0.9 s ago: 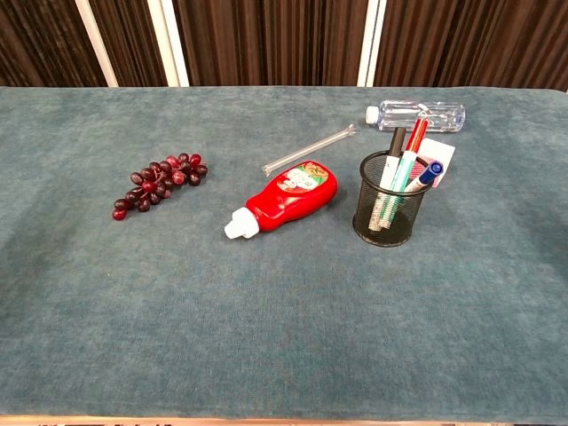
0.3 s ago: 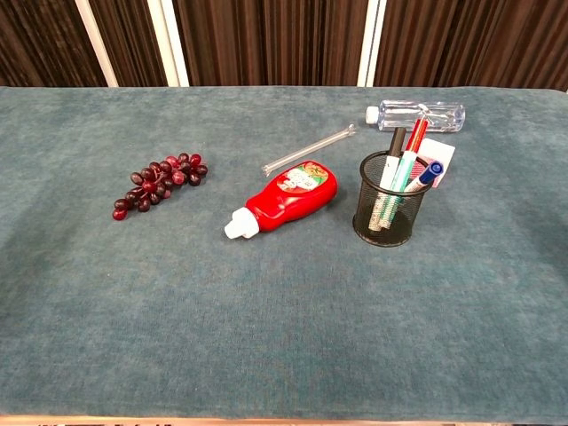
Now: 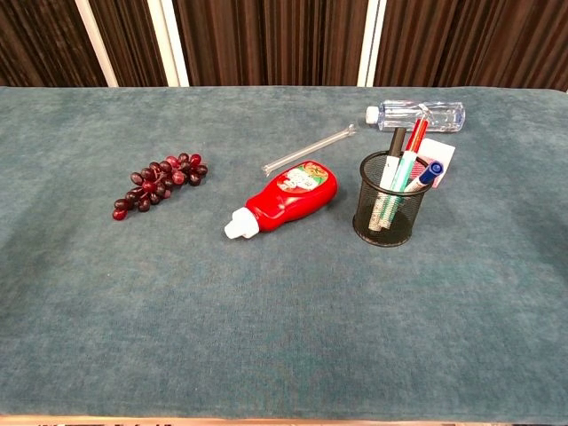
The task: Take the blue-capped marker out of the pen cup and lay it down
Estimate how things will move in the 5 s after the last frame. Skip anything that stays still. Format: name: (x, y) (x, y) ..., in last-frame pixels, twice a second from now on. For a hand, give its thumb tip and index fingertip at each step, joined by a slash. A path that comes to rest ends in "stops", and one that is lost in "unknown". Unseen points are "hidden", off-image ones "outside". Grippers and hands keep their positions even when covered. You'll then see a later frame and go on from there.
blue-capped marker: (409, 190) (409, 190) (409, 190) (409, 190) (409, 190) (409, 190) (410, 189) (412, 189) (414, 185) (424, 145) (446, 61)
red-capped marker: (403, 173) (403, 173) (403, 173) (403, 173) (403, 173) (403, 173) (403, 173) (405, 173) (401, 176) (391, 184) (392, 184)
right robot hand: outside outside (561, 184)/(522, 66) (496, 176)/(469, 107) (453, 182)/(436, 139) (437, 192)/(426, 154) (431, 182)/(428, 161) (432, 181)/(429, 164) (434, 176)/(431, 160) (436, 131)/(432, 114) (466, 37)/(461, 20)

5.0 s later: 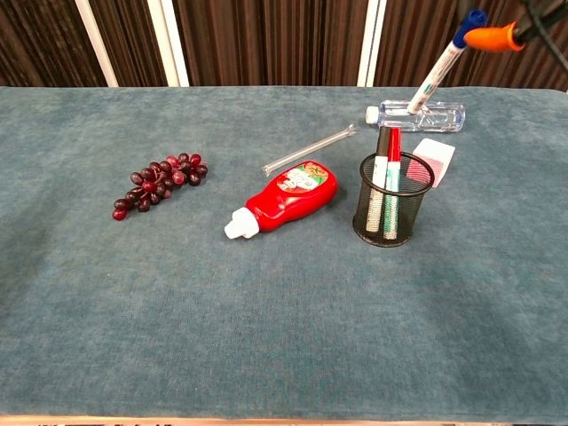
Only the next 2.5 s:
blue-capped marker: (446, 61) (479, 113) (496, 165) (511, 243) (517, 244) (517, 244)
right robot hand: (466, 37)/(461, 20) (499, 92)/(495, 77) (517, 149)/(513, 136) (528, 194)/(499, 114) outside outside

